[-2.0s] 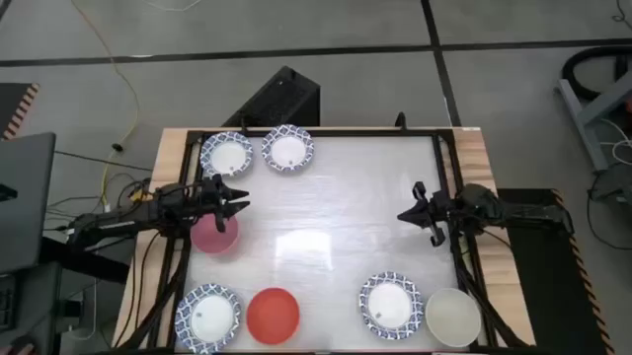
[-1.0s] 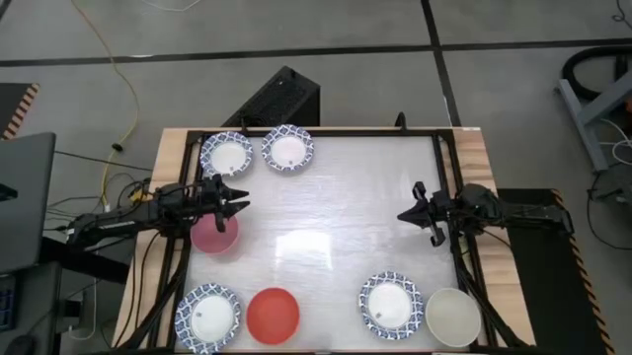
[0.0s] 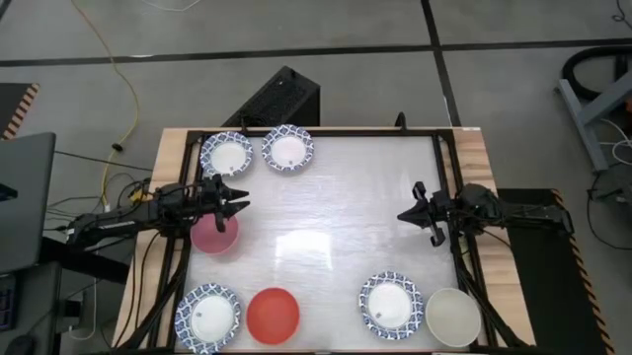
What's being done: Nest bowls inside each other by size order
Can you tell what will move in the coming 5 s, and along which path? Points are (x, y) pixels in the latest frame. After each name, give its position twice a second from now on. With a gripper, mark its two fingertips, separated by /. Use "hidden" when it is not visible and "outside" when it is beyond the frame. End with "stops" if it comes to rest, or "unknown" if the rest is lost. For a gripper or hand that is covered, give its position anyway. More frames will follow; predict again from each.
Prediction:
robot's left gripper: (249, 194)/(250, 202) (249, 194)/(250, 202) (249, 196)/(250, 202) (245, 183)/(245, 183) (222, 161)/(217, 164) (204, 138)/(201, 143) (231, 152)/(236, 157) (208, 150)/(218, 153) (204, 141)/(214, 145) (210, 129)/(220, 131) (240, 152)/(251, 158)
robot's right gripper: (397, 219)/(396, 217) (397, 219)/(396, 217) (397, 219)/(396, 217) (397, 219)/(396, 217) (403, 206)/(402, 205) (410, 178)/(409, 177) (416, 168)/(415, 168) (421, 149)/(420, 146) (385, 158)/(386, 152) (377, 171)/(378, 160) (374, 172)/(375, 162)

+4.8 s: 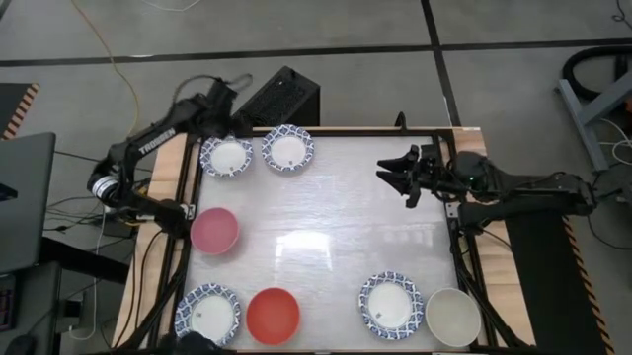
blue patterned paper bowl: (226, 155) (226, 155) (226, 155) (227, 153) (226, 153) (225, 154) (224, 154) (222, 151) (227, 153) (233, 160) (233, 166)
robot's left gripper: (229, 133)/(242, 134) (239, 156)/(249, 166) (232, 172)/(241, 182) (227, 175)/(235, 185) (229, 180)/(230, 180) (240, 178)/(241, 179) (239, 167)/(244, 180) (234, 169)/(240, 181) (235, 181)/(235, 182) (241, 176)/(241, 176) (249, 190)/(252, 199)
robot's right gripper: (376, 171)/(377, 161) (367, 174)/(369, 164) (362, 177)/(365, 167) stops

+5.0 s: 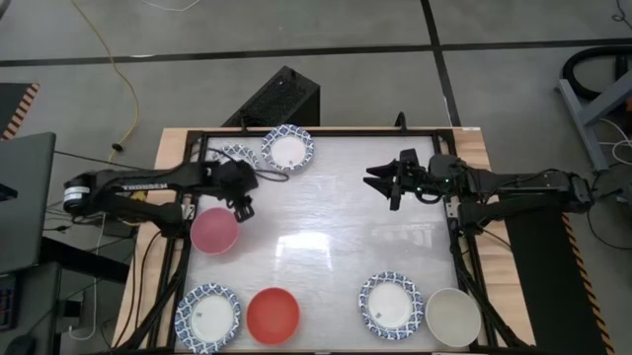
blue patterned paper bowl: (233, 166) (232, 167) (233, 168) (246, 163) (270, 169) (275, 179) (270, 184) (265, 189) (263, 195) (267, 203) (271, 212)
robot's left gripper: (249, 190)/(252, 199) (242, 182)/(247, 195) (238, 190)/(239, 193) (248, 185)/(248, 185) (267, 190)/(267, 190) (263, 198)/(263, 198) (254, 203)/(254, 203) (250, 210)/(250, 210) (252, 213)/(251, 215) (249, 208)/(250, 218) (243, 210)/(244, 220)
robot's right gripper: (362, 177)/(366, 169) (363, 181)/(366, 172) (363, 181)/(366, 172) (363, 180)/(366, 172) (359, 177)/(361, 170) (330, 178)/(335, 174) (296, 185)/(303, 180) (285, 193)/(289, 190) (289, 192)/(289, 192) (289, 193)/(289, 193) (293, 204)/(293, 204)

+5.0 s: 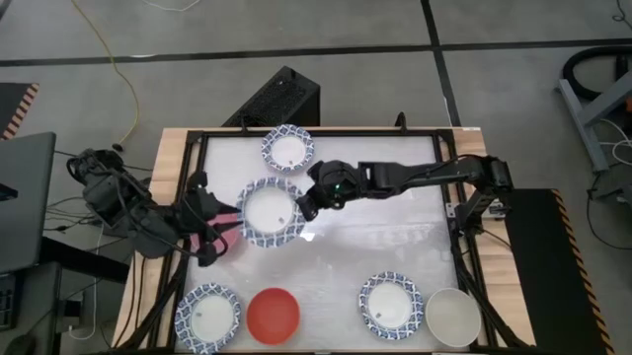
blue patterned paper bowl: (271, 212) (249, 246) (227, 279) (205, 313) (209, 313) (210, 312) (209, 312) (208, 310) (208, 310) (203, 311) (204, 319)
robot's left gripper: (243, 210)/(244, 220) (242, 203)/(244, 213) (210, 228)/(211, 237) (203, 240)/(205, 248) (199, 250)/(201, 258) (196, 264)/(199, 276) (194, 268)/(198, 280) (194, 276)/(198, 288) (195, 285)/(196, 291) (191, 286)/(191, 286) (193, 297)/(193, 297)
robot's right gripper: (293, 204)/(293, 204) (266, 257)/(266, 257) (230, 286)/(230, 286) (229, 294)/(229, 294) (231, 294)/(231, 294) (232, 292)/(232, 292) (232, 292)/(232, 292) (232, 291)/(232, 291) (231, 290)/(232, 290) (230, 293)/(233, 288) (254, 253)/(257, 243)

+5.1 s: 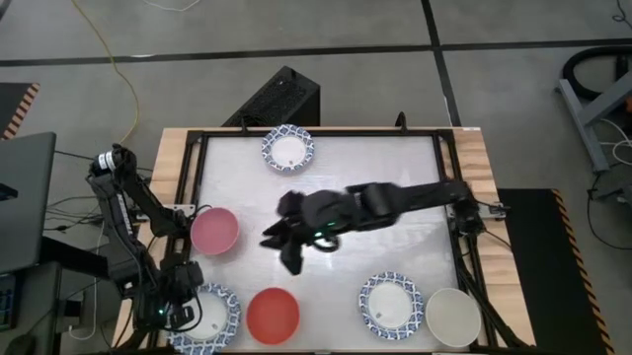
robot's left gripper: (196, 296)/(196, 296) (199, 295)/(199, 295) (198, 300)/(198, 300) (198, 295)/(198, 302) (195, 290)/(198, 304) (215, 282)/(218, 295) (246, 222)/(251, 234) (258, 170)/(263, 182) (265, 144)/(270, 154) (284, 135)/(288, 145) (282, 126)/(286, 136)
robot's right gripper: (260, 242)/(263, 232) (281, 237)/(285, 225) (282, 237)/(287, 226) (283, 239)/(288, 227) (285, 241)/(289, 229) (298, 229)/(303, 218) (337, 191)/(343, 181) (391, 162)/(397, 150) (434, 154)/(437, 140) (437, 172)/(438, 160) (434, 182)/(432, 170)

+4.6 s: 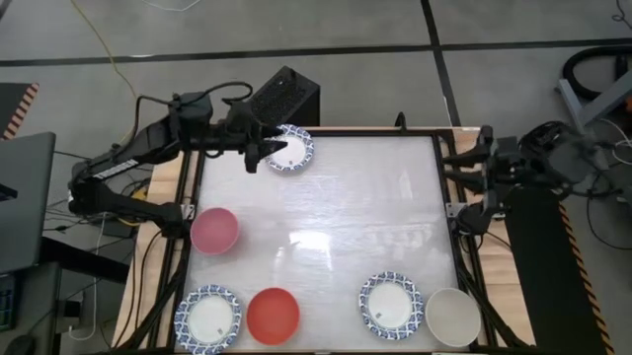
robot's left gripper: (282, 131)/(286, 141) (284, 127)/(288, 137) (292, 137)/(297, 148) (292, 146)/(294, 159) (266, 135)/(270, 148) (269, 132)/(275, 143) (277, 151)/(283, 162) (284, 159)/(286, 172) (282, 160)/(284, 173) (285, 166)/(286, 178) (282, 167)/(283, 169)
robot's right gripper: (434, 176)/(434, 164) (437, 178)/(435, 166) (451, 165)/(448, 153) (448, 175)/(445, 162) (468, 149)/(464, 138) stops

